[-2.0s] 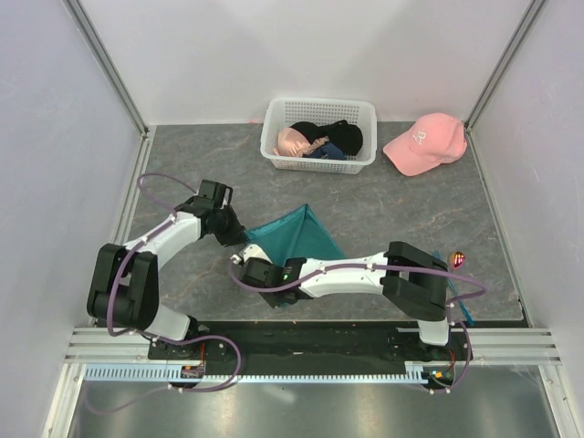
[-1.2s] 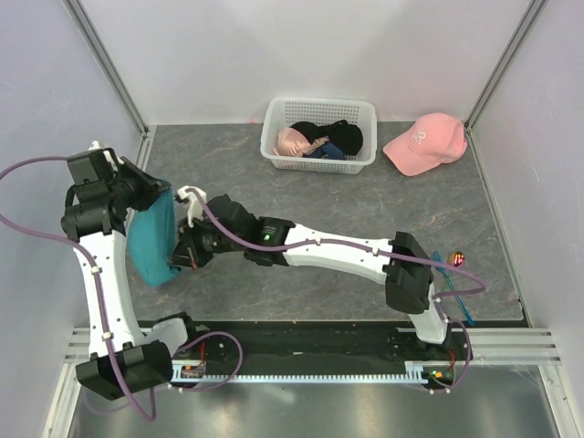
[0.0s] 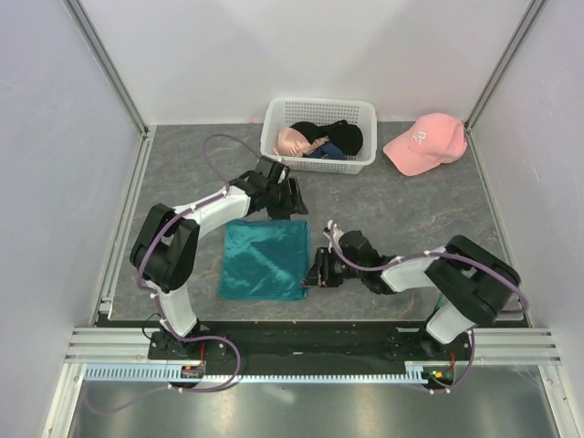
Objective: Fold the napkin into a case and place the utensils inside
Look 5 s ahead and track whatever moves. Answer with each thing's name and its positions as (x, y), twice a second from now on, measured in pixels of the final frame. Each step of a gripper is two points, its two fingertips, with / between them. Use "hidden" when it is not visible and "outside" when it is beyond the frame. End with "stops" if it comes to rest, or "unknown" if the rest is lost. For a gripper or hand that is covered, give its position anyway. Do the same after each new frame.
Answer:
teal napkin: (265, 259) (265, 259) (265, 259) (265, 259) (265, 259) (265, 259) (264, 261) (264, 262) (264, 262) (275, 258) (286, 257)
robot's left gripper: (291, 217)/(306, 212) (268, 206)/(276, 203) (295, 263)/(304, 264) (302, 278)/(313, 280) (301, 283)/(310, 285) (304, 286)/(305, 287) (303, 288)/(303, 288) (297, 283)/(309, 285) (259, 231)/(263, 229) (251, 227)/(254, 225) (251, 226)/(254, 224)
robot's right gripper: (301, 284)/(307, 284) (310, 244)/(322, 244) (311, 233)/(311, 233) (312, 231)/(312, 231) (306, 229)/(306, 229) (308, 231)/(308, 231) (308, 230)/(308, 230) (311, 229)/(311, 229) (296, 265)/(296, 265) (313, 273)/(313, 273) (324, 254)/(325, 253)

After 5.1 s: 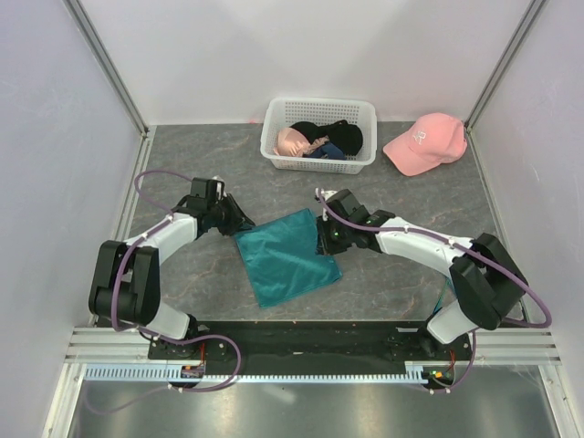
teal napkin: (287, 257) (289, 256) (291, 257) (292, 257) (292, 257) (291, 258) (291, 253) (292, 248) (295, 247) (293, 250) (285, 252)
robot's left gripper: (251, 227)/(253, 225) (246, 233)/(248, 231) (234, 223)/(242, 217) (223, 235)/(231, 227) (222, 237)/(230, 229) (221, 238)/(232, 227) (226, 247)/(237, 235) (231, 247)/(241, 235) (241, 245)/(250, 235) (243, 242)/(246, 237) (236, 241)/(236, 241)
robot's right gripper: (317, 253)/(318, 252) (322, 265)/(323, 265) (306, 265)/(316, 260) (266, 306)/(275, 295) (273, 310)/(280, 301) (275, 305)/(276, 304) (277, 289)/(277, 289) (282, 283)/(282, 283) (283, 273)/(283, 273) (284, 270)/(284, 270) (281, 292)/(281, 292)

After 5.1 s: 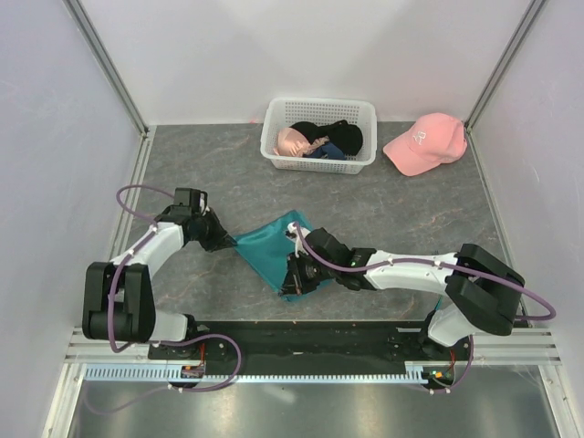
teal napkin: (284, 253) (293, 253) (304, 252) (279, 256) (274, 259) (280, 261) (283, 262) (285, 262) (288, 260) (293, 257) (294, 256)
robot's left gripper: (234, 242)/(234, 242) (244, 234)/(244, 234) (258, 228)/(258, 228) (231, 231)/(231, 231) (233, 231)/(233, 231) (254, 227)/(254, 227) (261, 231)/(261, 231) (265, 232)/(265, 232) (266, 226)/(276, 225) (276, 216)/(288, 215) (261, 217)/(264, 217)
robot's right gripper: (280, 294)/(280, 294) (295, 289)/(295, 289) (309, 285)/(309, 285) (268, 295)/(268, 295) (264, 301)/(264, 301) (282, 298)/(282, 298) (290, 300)/(290, 300) (292, 300)/(292, 300) (299, 305)/(303, 304) (304, 295)/(316, 291) (306, 263)/(314, 262)

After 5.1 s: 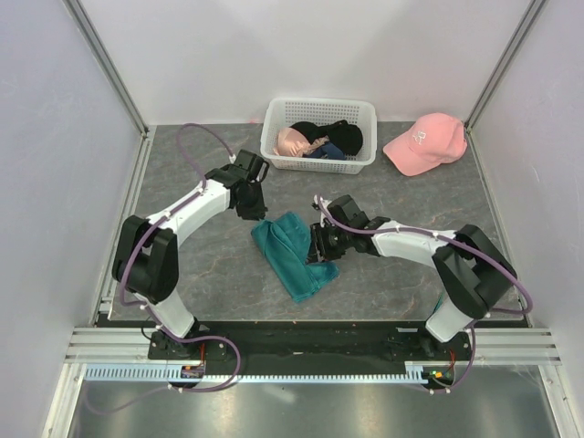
robot's left gripper: (261, 218)/(263, 217) (258, 225)/(262, 224) (267, 212)/(270, 212) (267, 215)/(268, 215) (266, 219)/(266, 219) (266, 229)/(266, 229) (275, 231)/(275, 231) (275, 228)/(275, 228) (289, 230)/(289, 230) (293, 230)/(293, 230) (287, 226)/(287, 226)
robot's right gripper: (307, 263)/(312, 261) (311, 277)/(314, 276) (290, 230)/(293, 230) (287, 234)/(287, 234) (283, 235)/(283, 235) (281, 230)/(281, 230) (283, 229)/(283, 229) (291, 229)/(291, 229) (298, 228)/(298, 228) (306, 233)/(306, 233) (306, 233)/(306, 233)

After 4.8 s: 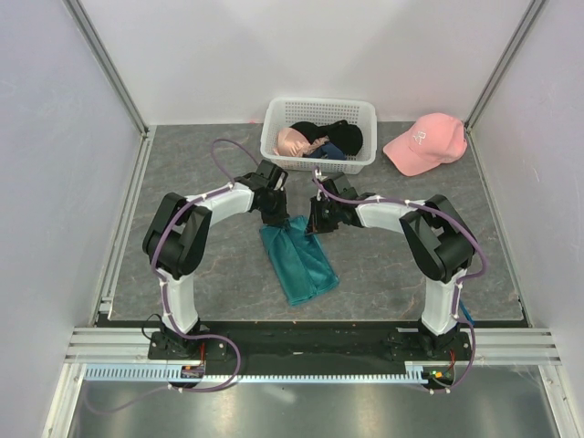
teal napkin: (299, 260) (298, 260) (298, 260) (298, 261) (293, 266) (293, 266) (293, 266) (292, 269) (289, 270) (290, 271) (300, 271)
robot's left gripper: (289, 227)/(289, 227) (287, 225)/(288, 225) (295, 216)/(300, 215) (318, 271)/(330, 274) (318, 275)/(336, 282) (317, 287)/(331, 293) (320, 291)/(325, 293) (316, 291)/(316, 291) (312, 291)/(312, 291) (313, 290)/(313, 290) (317, 291)/(317, 291)
robot's right gripper: (306, 233)/(306, 233) (306, 233)/(306, 233) (311, 231)/(313, 230) (337, 272)/(338, 272) (329, 286)/(330, 286) (359, 270)/(369, 273) (357, 270)/(368, 274) (337, 256)/(352, 261) (314, 251)/(327, 256) (313, 248)/(317, 251) (315, 246)/(315, 246)

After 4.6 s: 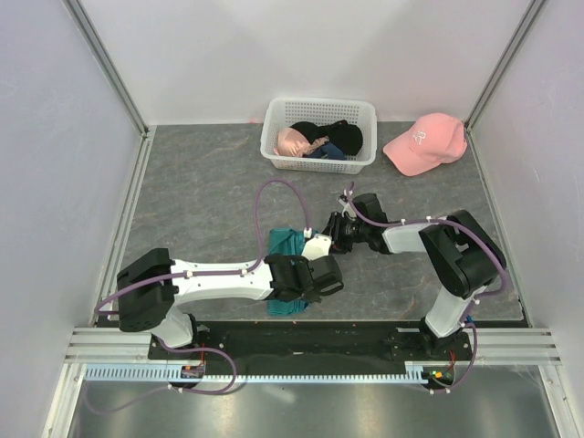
teal napkin: (290, 271) (302, 271) (308, 272) (300, 275) (293, 275) (293, 273) (295, 275) (293, 278) (289, 278) stops
robot's left gripper: (313, 291)/(313, 291) (320, 290)/(320, 290) (332, 290)/(332, 290) (314, 296)/(314, 296) (303, 301)/(303, 301) (291, 283)/(299, 283) (280, 256)/(280, 256) (290, 253)/(290, 253) (287, 253)/(287, 253) (274, 251)/(274, 251) (271, 256)/(271, 256)
robot's right gripper: (312, 248)/(316, 250) (318, 246)/(318, 246) (334, 242)/(334, 242) (315, 244)/(315, 244) (305, 248)/(305, 248) (304, 242)/(304, 242) (302, 244)/(302, 244) (293, 245)/(293, 245) (284, 247)/(284, 247) stops

